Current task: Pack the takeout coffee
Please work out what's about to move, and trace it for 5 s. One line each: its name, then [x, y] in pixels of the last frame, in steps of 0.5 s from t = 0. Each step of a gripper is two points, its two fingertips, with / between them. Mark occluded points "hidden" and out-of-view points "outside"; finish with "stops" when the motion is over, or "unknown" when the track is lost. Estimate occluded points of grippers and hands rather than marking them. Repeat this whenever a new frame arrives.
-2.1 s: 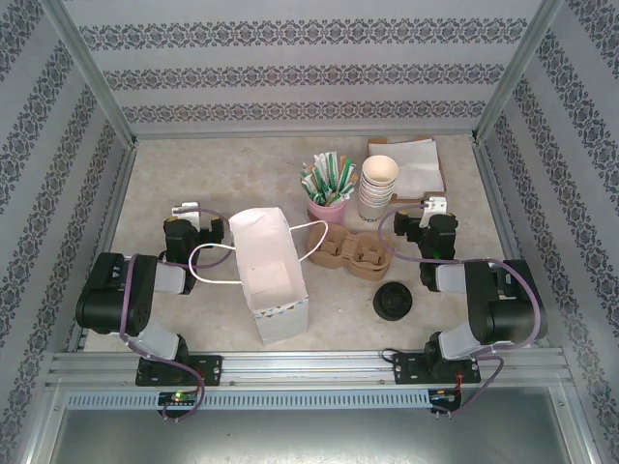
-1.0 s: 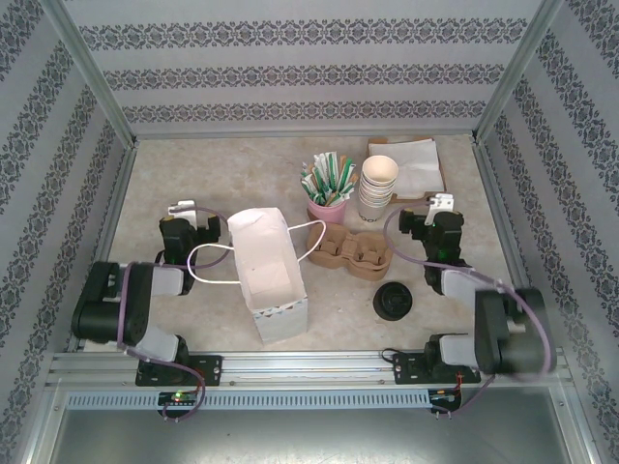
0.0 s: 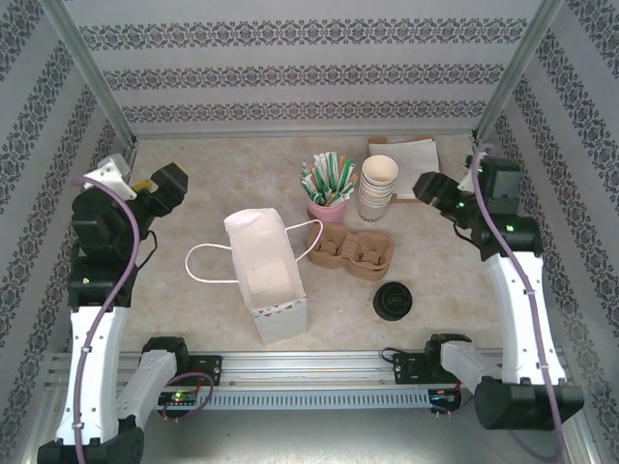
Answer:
black paper cup: [378, 177] [378, 177] [378, 177] [377, 177] [377, 174] [381, 160] [373, 198] [353, 266] [350, 292] [353, 296] [353, 297]
robot's left gripper: [151, 181]/[179, 166] [199, 188]/[220, 183] [220, 198]/[241, 198] [228, 198]/[247, 200] [230, 199]/[249, 201] [228, 198]/[248, 200] [208, 190]/[232, 190] [199, 195]/[225, 193] [208, 201]/[232, 201] stops
robot's right gripper: [421, 184]/[445, 199] [399, 179]/[416, 187] [394, 169]/[406, 176] [392, 171]/[400, 175] [396, 172]/[397, 172] [402, 157]/[403, 157] [402, 174]/[402, 174] [371, 271]/[372, 271] [365, 285]/[366, 285] [363, 285]/[379, 286] [386, 279]/[412, 287]

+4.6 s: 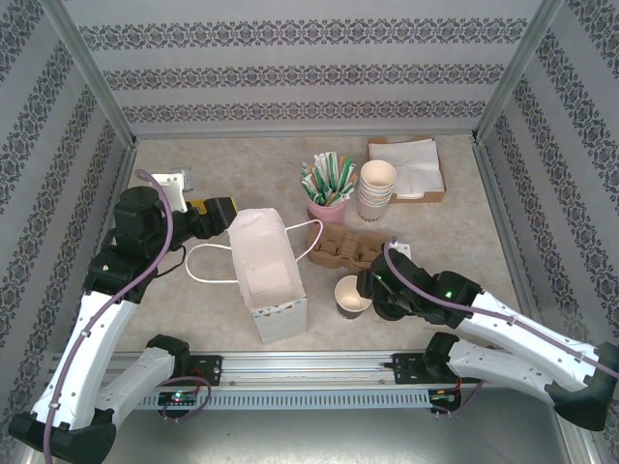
black plastic lid: [393, 300] [393, 300] [393, 300] [393, 300] [393, 300] [393, 296] [390, 288] [375, 285] [358, 290] [354, 293] [352, 295]
robot's right gripper: [363, 280]/[384, 281] [388, 285]/[414, 294] [386, 293]/[415, 304] [382, 294]/[410, 304] [384, 294]/[409, 304] [385, 291]/[410, 300] [389, 285]/[416, 290] [359, 286]/[386, 284] [348, 288]/[374, 285] [344, 292]/[370, 288] [342, 294]/[368, 290]

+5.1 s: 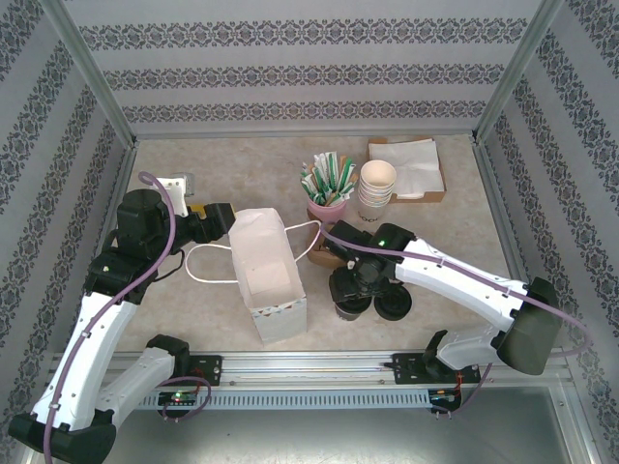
black paper cup: [352, 299] [350, 300] [347, 300] [346, 300] [358, 296] [384, 274] [410, 254] [421, 256] stops
black plastic lid: [352, 295] [351, 296] [348, 296] [347, 296] [359, 292] [386, 269] [412, 249] [423, 251] stops
robot's right gripper: [341, 294]/[367, 290] [339, 295]/[365, 291] [339, 298]/[365, 294] [338, 296]/[363, 292] [351, 293]/[377, 291] [371, 267]/[398, 267] [414, 236]/[442, 243] [412, 248]/[437, 256] [411, 247]/[439, 257] [411, 240]/[444, 250] [362, 236]/[379, 218]

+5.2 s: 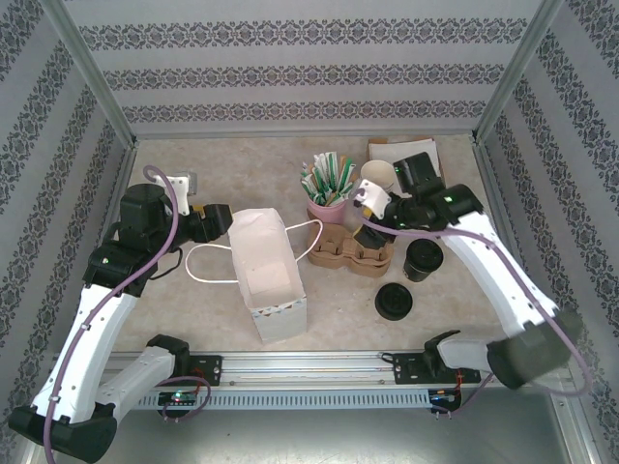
robot's right gripper: [356, 235]/[366, 215] [355, 251]/[355, 234] [353, 252]/[354, 237] stops

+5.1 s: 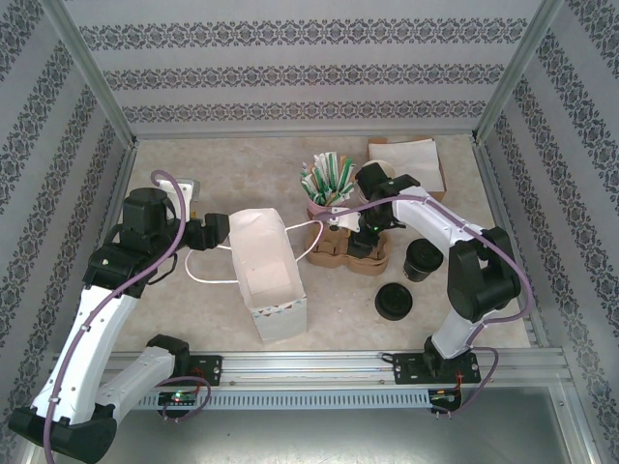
white paper bag with handles: [269, 274] [269, 274] [269, 274] [269, 274] [269, 274] [269, 274] [279, 270] [291, 265] [302, 265] [308, 267] [307, 269]
brown cardboard cup carrier: [348, 247] [348, 247] [354, 241] [360, 235] [368, 233] [373, 230] [380, 220] [388, 211] [375, 213] [348, 219] [315, 224]
robot's left gripper: [197, 215]/[226, 219] [197, 215]/[226, 219] [190, 201]/[222, 207] [206, 189]/[235, 199] [235, 195]/[256, 213] [247, 204]/[262, 218] [254, 211]/[255, 211] [255, 208]/[256, 208] [266, 214]/[267, 214] [265, 220]/[277, 215] [246, 206]/[267, 202]
robot's right gripper: [349, 253]/[350, 238] [349, 251]/[350, 240] [351, 245]/[353, 233] [360, 244]/[365, 231] [366, 242]/[373, 230] [371, 238]/[380, 228] [378, 222]/[390, 212] [387, 217]/[399, 207] [385, 215]/[396, 203] [343, 241]/[348, 225] [316, 234]/[323, 219]

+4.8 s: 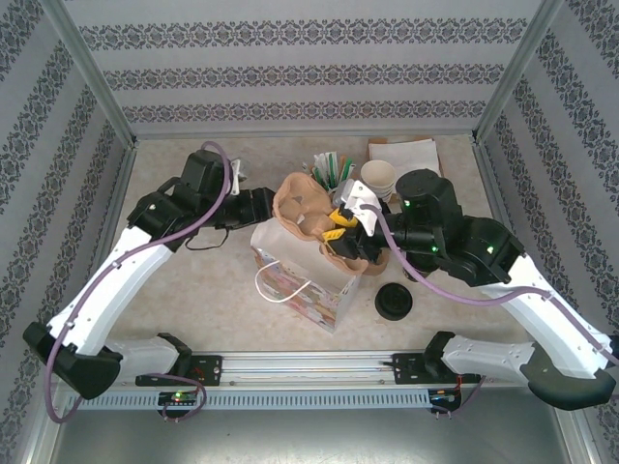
brown cardboard cup carrier: [324, 223] [303, 226] [305, 232] [308, 237] [308, 244] [308, 250] [308, 252] [309, 255] [309, 258] [308, 261] [308, 264]
robot's left gripper: [259, 213]/[279, 207] [224, 203]/[247, 200] [230, 205]/[253, 205] [230, 207]/[253, 208] [226, 205]/[251, 206] [225, 204]/[250, 206] [226, 205]/[251, 207] [230, 206]/[255, 209] stops
robot's right gripper: [324, 235]/[330, 221] [301, 236]/[309, 224] [300, 242]/[309, 230] [304, 245]/[312, 234] [307, 253]/[314, 242] [308, 259]/[315, 249] [307, 261]/[314, 250] [310, 264]/[316, 253] [308, 267]/[314, 257] [306, 272]/[312, 262] [306, 275]/[312, 265]

